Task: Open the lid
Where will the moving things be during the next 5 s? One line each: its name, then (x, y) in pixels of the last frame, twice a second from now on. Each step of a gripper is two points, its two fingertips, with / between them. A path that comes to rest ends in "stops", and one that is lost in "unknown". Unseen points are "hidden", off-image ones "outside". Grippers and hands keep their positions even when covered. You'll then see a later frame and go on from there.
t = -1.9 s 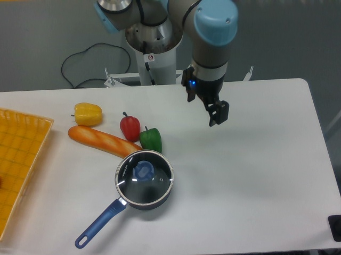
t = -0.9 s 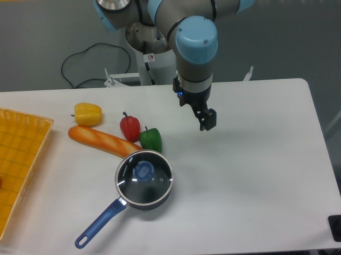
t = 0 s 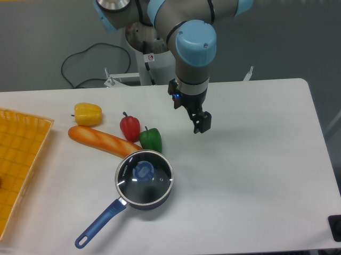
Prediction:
gripper: (196, 131)/(178, 108) (198, 130)/(176, 110) (191, 141)/(165, 126) (175, 164)/(151, 147) (169, 169)/(145, 151) (164, 173)/(139, 157) (163, 177)/(138, 162) (158, 179)/(134, 163) (156, 179)/(133, 163) stops

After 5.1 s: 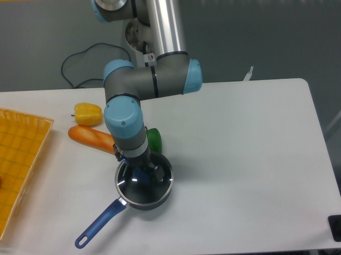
gripper: (154, 178)/(130, 163) (153, 179)/(130, 163) (153, 179)/(129, 163) (153, 179)/(130, 163) (153, 178)/(130, 162) (153, 178)/(130, 161) (153, 178)/(130, 161) (153, 176)/(129, 161) (152, 177)/(130, 162) (149, 176)/(134, 166) (149, 176)/(136, 168)

